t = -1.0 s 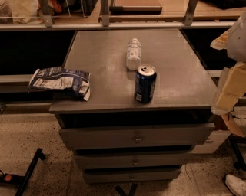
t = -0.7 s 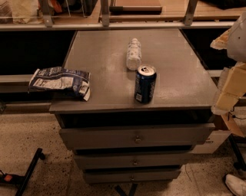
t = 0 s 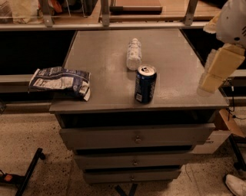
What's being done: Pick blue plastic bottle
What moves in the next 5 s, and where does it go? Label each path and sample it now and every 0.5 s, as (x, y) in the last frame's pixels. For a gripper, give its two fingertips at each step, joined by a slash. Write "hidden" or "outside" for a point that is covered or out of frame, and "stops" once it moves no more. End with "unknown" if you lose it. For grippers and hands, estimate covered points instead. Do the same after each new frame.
robot gripper: (203, 93)/(204, 29) (177, 78)/(189, 21) (148, 68)/(173, 17) (147, 64)/(173, 17) (142, 54)/(171, 18) (134, 47)/(168, 22) (128, 42)/(166, 25) (125, 44)/(164, 31) (126, 46)/(166, 36) (125, 48)/(164, 41) (123, 50)/(162, 43)

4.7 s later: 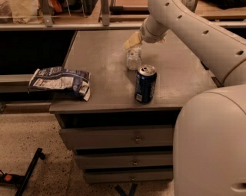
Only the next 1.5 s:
clear plastic bottle: (134, 55) (134, 54) (135, 54) (141, 53)
robot gripper: (125, 49)/(164, 42) (123, 50)/(162, 44) (122, 51)/(157, 46) (130, 52)/(153, 48)

